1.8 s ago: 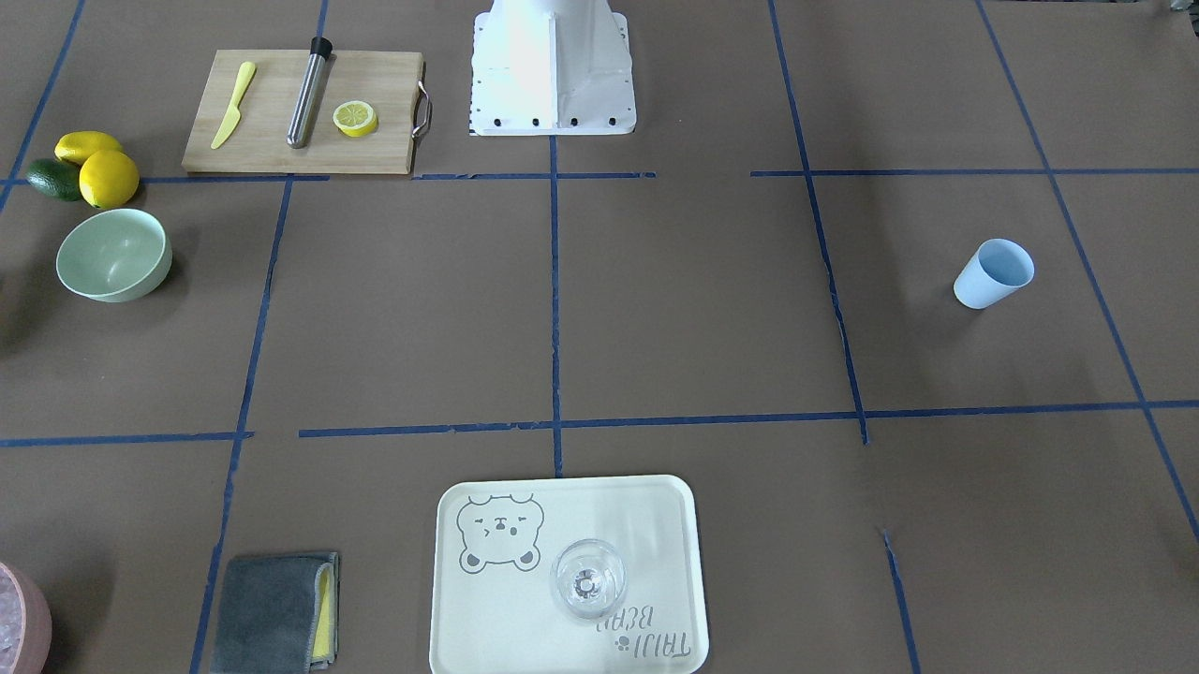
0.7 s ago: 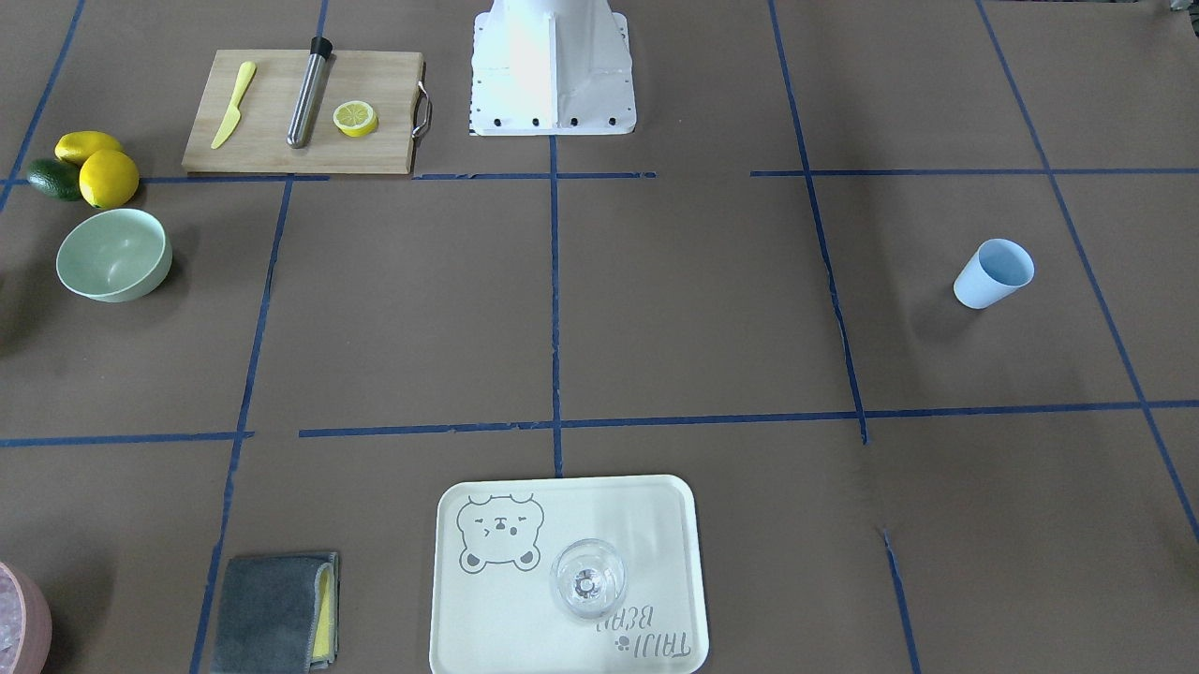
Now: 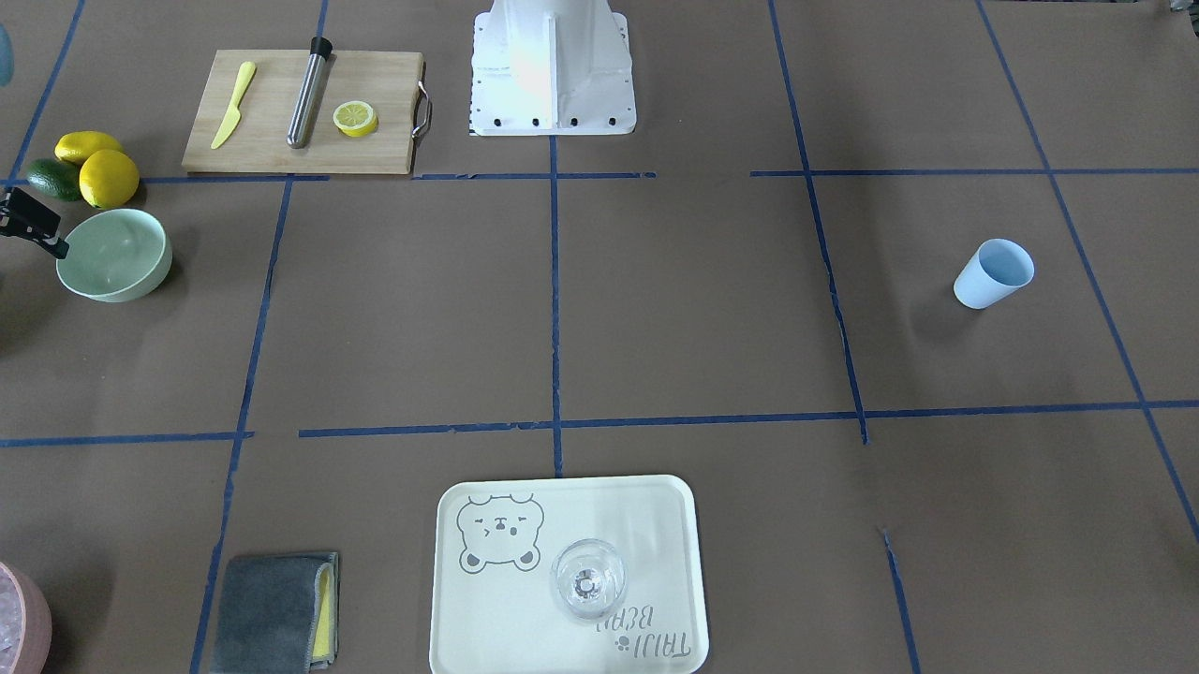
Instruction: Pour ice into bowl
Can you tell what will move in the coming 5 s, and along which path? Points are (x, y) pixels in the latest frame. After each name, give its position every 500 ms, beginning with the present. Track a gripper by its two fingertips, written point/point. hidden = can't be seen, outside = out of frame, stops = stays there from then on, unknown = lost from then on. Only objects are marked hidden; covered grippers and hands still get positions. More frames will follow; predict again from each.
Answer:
pale green bowl: (114, 255) (114, 255) (114, 255) (136, 254) (264, 248) (392, 242) (505, 250) (617, 260) (658, 267) stops
robot's left gripper: outside outside outside outside outside outside outside outside outside outside/(1197, 208) (1169, 249)/(1107, 222)
robot's right gripper: (64, 254)/outside (87, 256)/(22, 261) (105, 256)/(47, 261) (98, 267)/(80, 269) (135, 267)/(131, 268) (338, 257)/(335, 257) (560, 235)/(557, 235) (618, 261)/(615, 261) (624, 263)/(613, 263) (648, 254)/(592, 255) (540, 255)/(483, 255)

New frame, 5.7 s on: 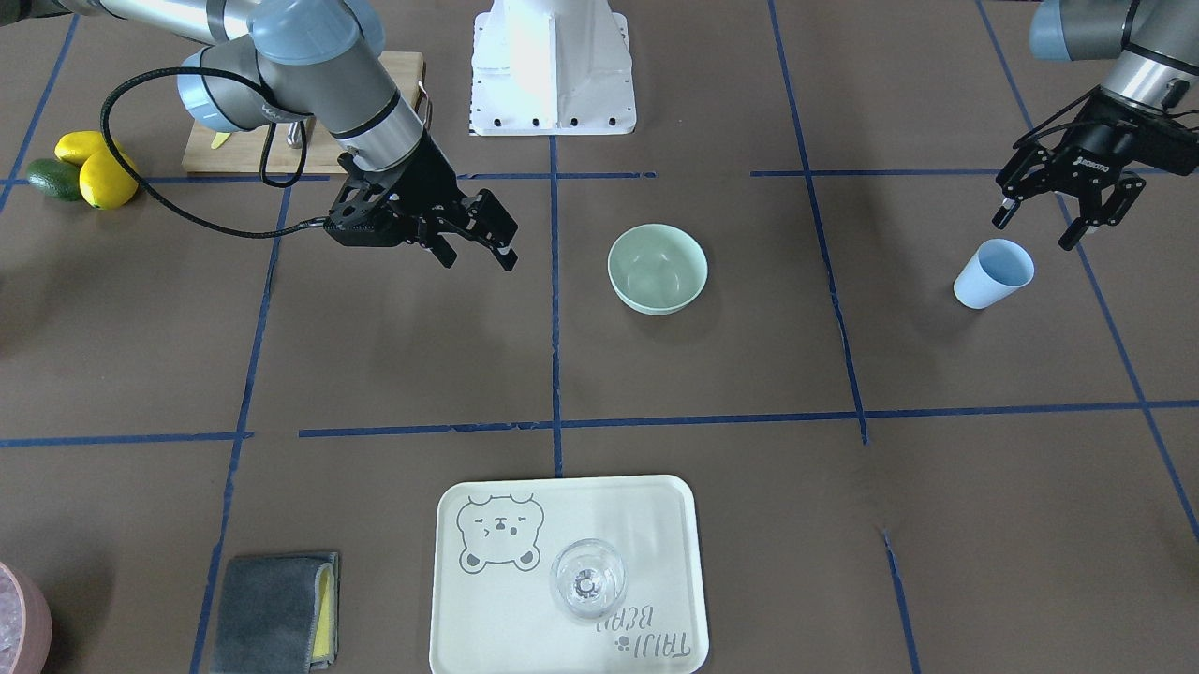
light blue cup: (993, 273) (993, 273) (993, 273) (993, 273) (993, 273) (993, 273) (993, 273) (993, 273) (995, 273) (992, 275) (967, 280)
robot's left gripper: (1062, 249)/(999, 228) (1054, 232)/(991, 226) (1051, 222)/(989, 218) (1033, 224)/(973, 226) (1010, 245)/(952, 248) (1025, 253)/(965, 259) (1016, 260)/(956, 267) (1020, 274)/(961, 282) (1026, 284)/(967, 294) (1026, 288)/(971, 299) (987, 303)/(940, 309)

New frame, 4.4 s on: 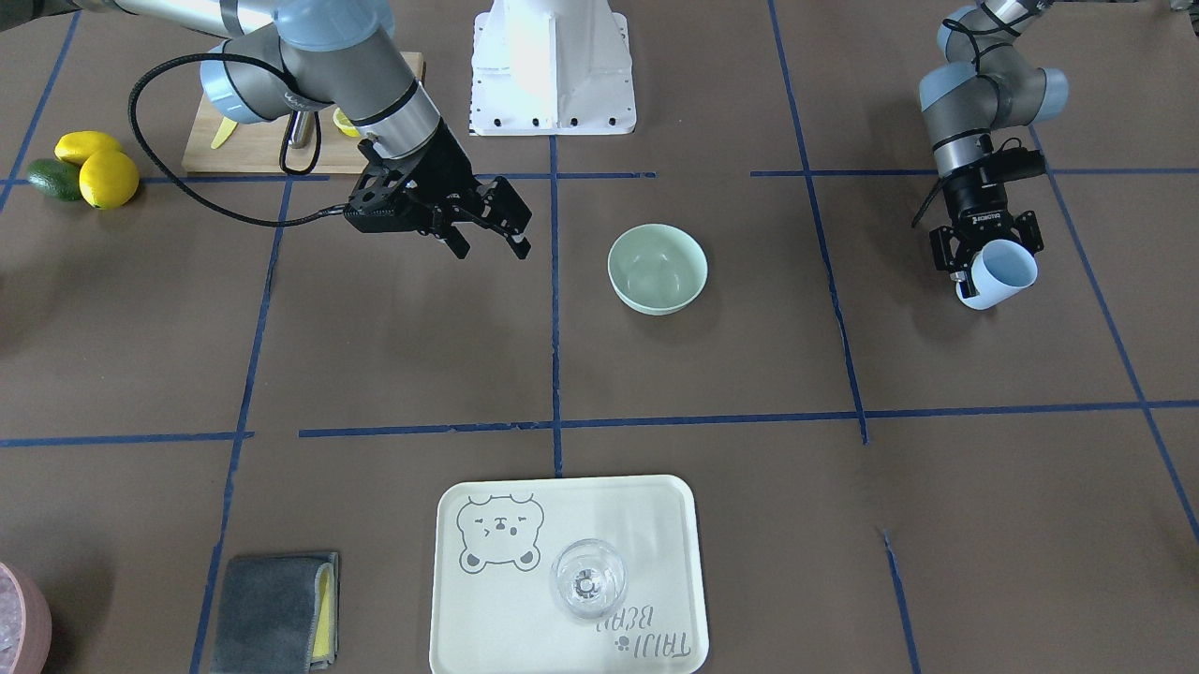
light blue cup: (997, 273) (977, 280) (896, 267) (806, 250) (744, 247) (717, 249) (708, 245) (707, 243) (708, 243) (706, 234) (723, 229)
robot's left gripper: (1026, 288)/(970, 298) (1008, 298)/(963, 305) (888, 309)/(834, 310) (819, 271)/(769, 277) (761, 268)/(728, 275) (721, 264)/(712, 273) (705, 259)/(713, 264) (702, 259)/(717, 261) (702, 259)/(720, 260) (701, 252)/(717, 254) (715, 250)/(712, 249)
robot's right gripper: (525, 255)/(469, 255) (527, 253)/(470, 254) (520, 258)/(463, 258) (502, 268)/(447, 266) (498, 272)/(442, 270) (496, 273)/(440, 270) (494, 273)/(439, 269) (491, 275)/(437, 270) (490, 276)/(436, 271) (487, 276)/(433, 271) (478, 281)/(424, 276)

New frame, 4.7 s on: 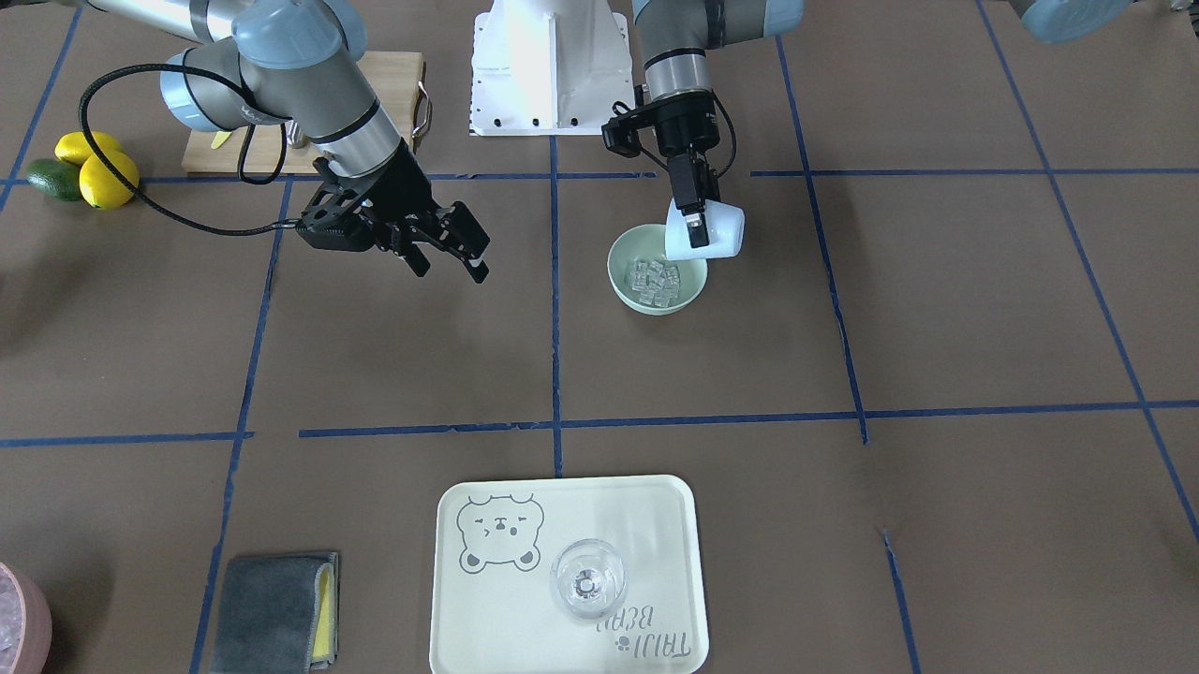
light blue cup: (704, 230) (733, 228) (762, 227) (791, 225) (850, 238) (912, 254) (975, 270) (989, 277) stops
robot's left gripper: (701, 247)/(714, 249) (731, 251)/(717, 250) (766, 230)/(722, 235) (809, 240)/(760, 248) (891, 257)/(844, 266) (972, 274)/(928, 282) (1010, 288)/(967, 297) (1007, 297)/(966, 305) (1014, 296)/(969, 305) (1030, 281)/(971, 292) (1044, 269)/(985, 280)

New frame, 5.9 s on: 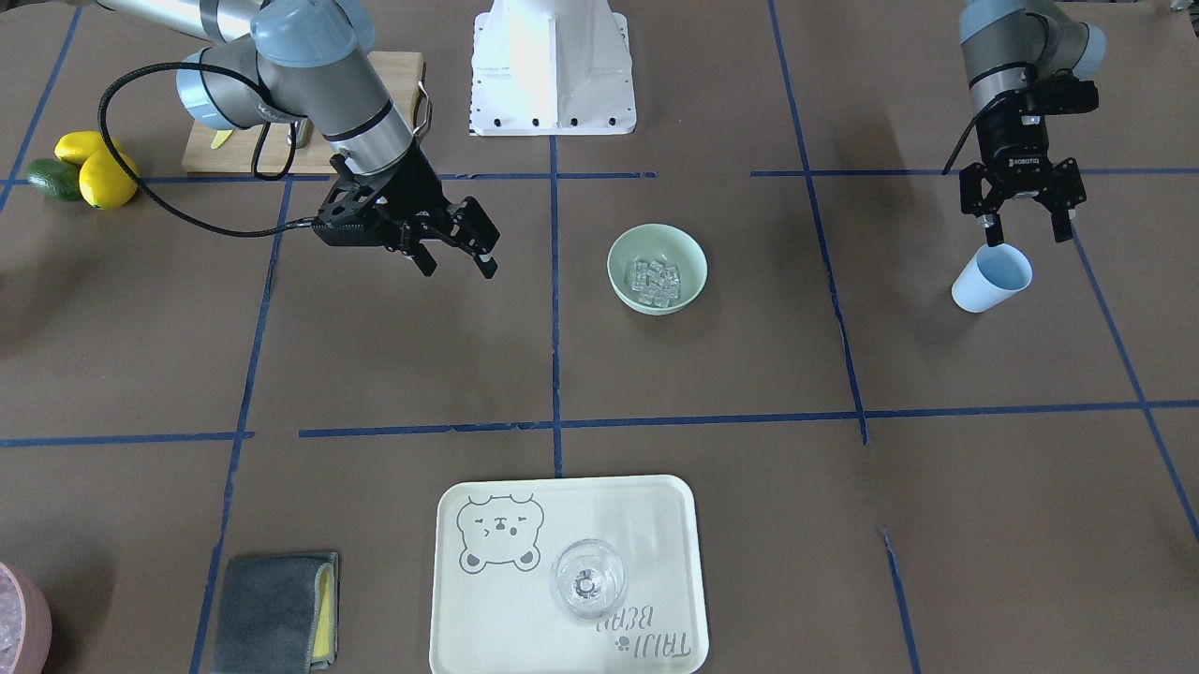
pale green bowl: (658, 270) (658, 270) (658, 270) (658, 270) (658, 270) (658, 270) (658, 270) (658, 270) (658, 270) (650, 266) (614, 252)
clear ice cubes: (654, 283) (654, 283) (654, 283) (654, 283) (654, 283) (654, 283) (654, 283) (654, 283) (654, 283) (648, 279) (619, 263)
robot's left gripper: (1063, 243)/(999, 247) (1093, 247)/(1021, 250) (1166, 261)/(1081, 262) outside/(1159, 267) outside/(1171, 268) outside outside stops
robot's right gripper: (491, 274)/(435, 272) (501, 268)/(445, 267) (517, 258)/(460, 259) (551, 246)/(494, 249) (607, 251)/(547, 250) (638, 264)/(578, 261) (623, 262)/(569, 262) (632, 265)/(581, 265) (633, 268)/(586, 268) (630, 271)/(590, 270) (620, 270)/(612, 270)

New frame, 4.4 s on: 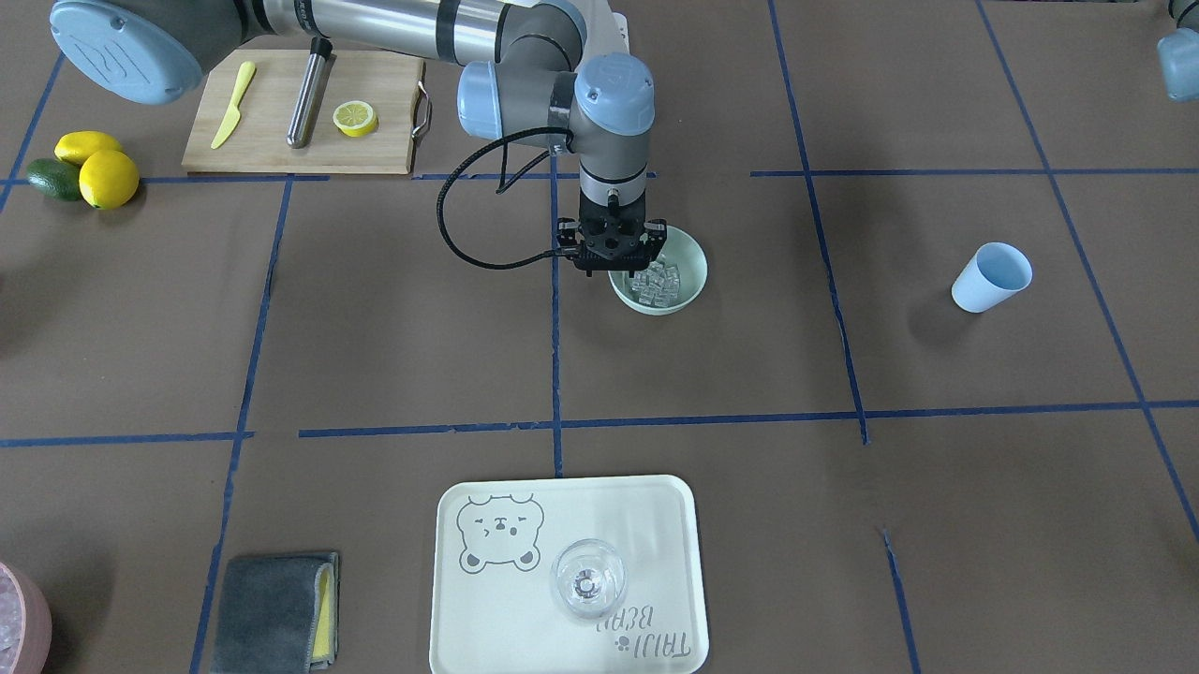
pale green bowl: (658, 270) (622, 255) (586, 240) (508, 240) (378, 257) (249, 273) (162, 285) stops
clear ice cubes: (654, 283) (625, 267) (597, 250) (523, 249) (396, 265) (268, 281) (183, 293) stops
robot's left gripper: outside outside outside outside outside outside outside outside outside outside/(1196, 228) outside/(1193, 214)
robot's right gripper: (630, 271)/(590, 270) (616, 272)/(608, 272) (605, 249)/(601, 249) (431, 254)/(427, 254) (255, 278)/(252, 278) (157, 287)/(154, 287) (135, 290)/(132, 290) (140, 292)/(125, 292) (106, 288)/(59, 288) (1, 281)/outside outside

